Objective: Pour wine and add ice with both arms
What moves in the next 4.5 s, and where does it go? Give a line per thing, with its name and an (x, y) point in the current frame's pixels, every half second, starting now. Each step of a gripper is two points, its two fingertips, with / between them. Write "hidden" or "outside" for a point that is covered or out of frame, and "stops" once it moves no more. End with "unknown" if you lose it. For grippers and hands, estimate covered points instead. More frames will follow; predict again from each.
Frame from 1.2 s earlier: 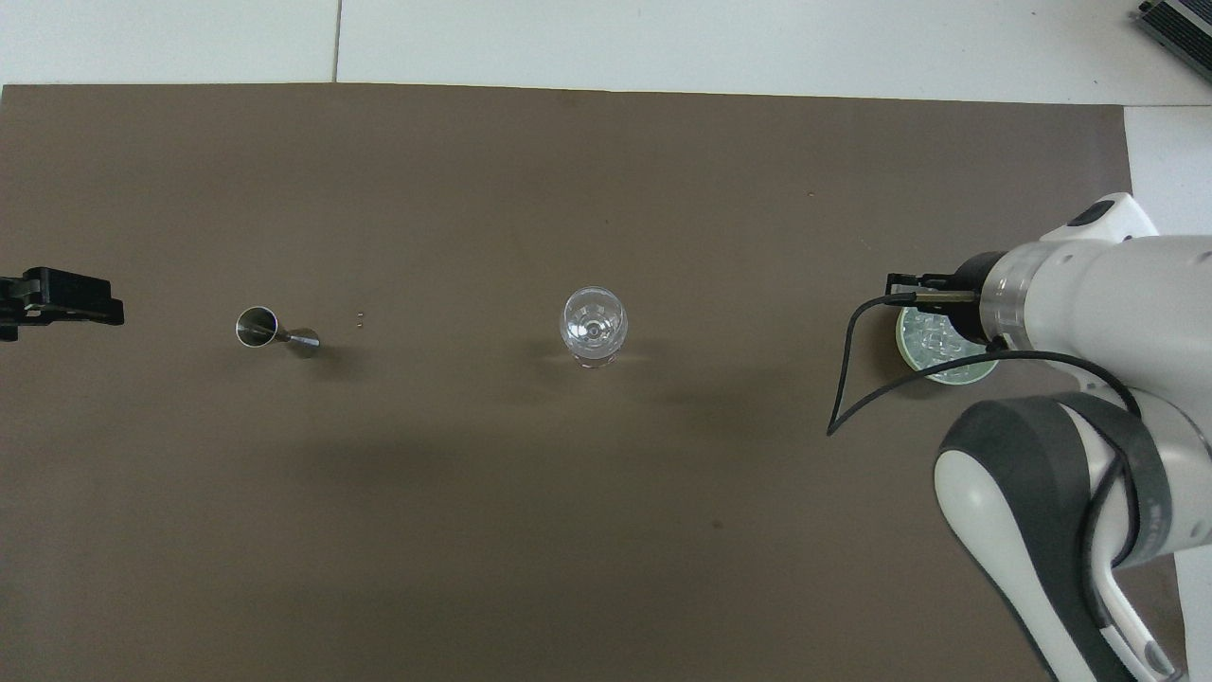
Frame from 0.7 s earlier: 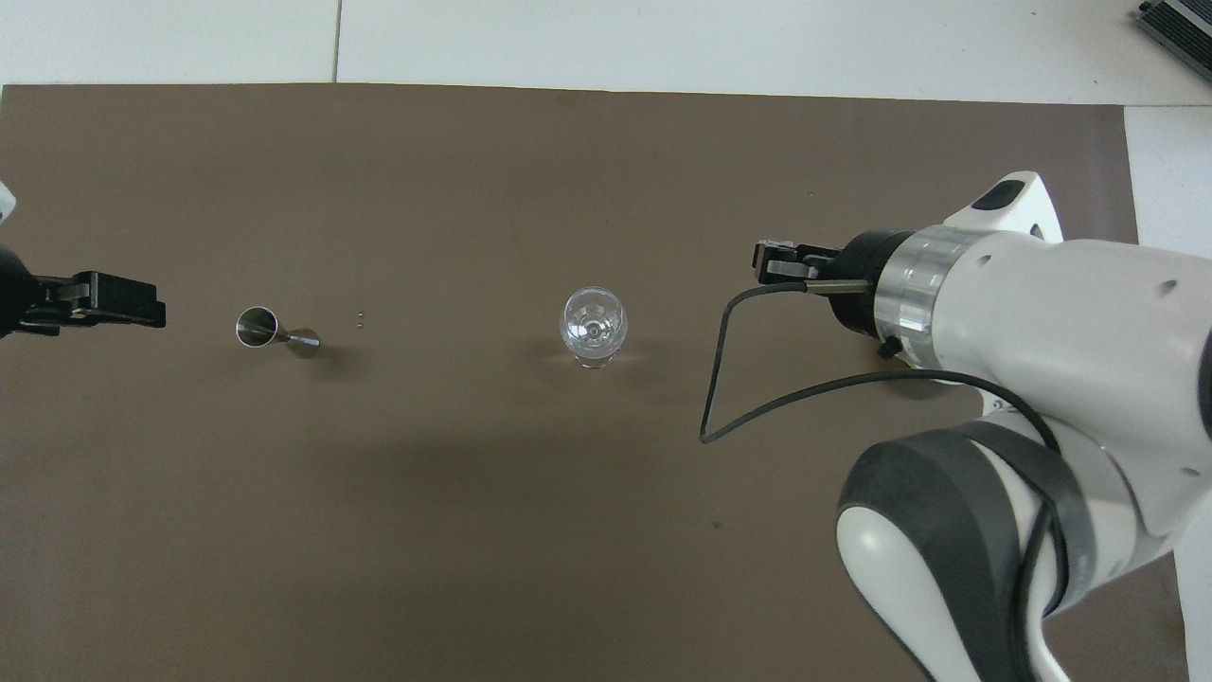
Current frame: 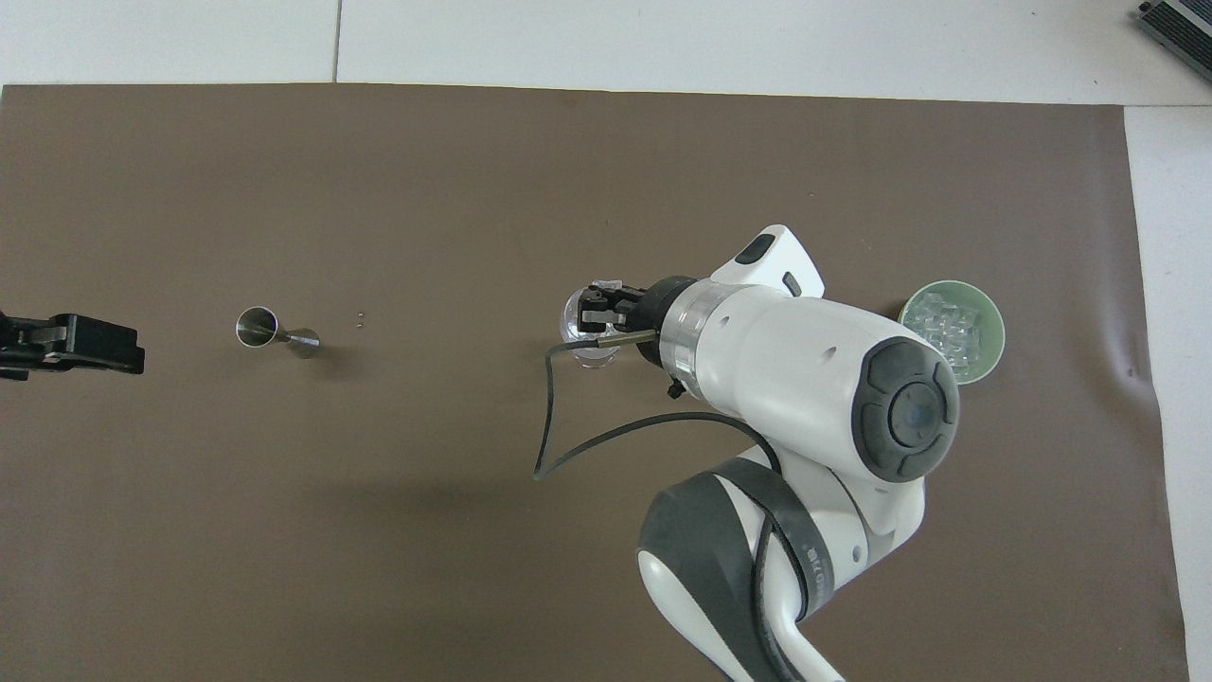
clear ice cube: (604, 294) (593, 308) (593, 319) stops
robot's right gripper: (620, 298)/(597, 299) (615, 310)/(589, 311) (637, 288)/(567, 289) (776, 309)/(693, 300) (967, 313)/(868, 296) (1075, 296)/(968, 279) (1078, 316)/(972, 305) (1109, 315)/(1003, 303) (1121, 318)/(1015, 305) (1123, 321)/(1016, 307)

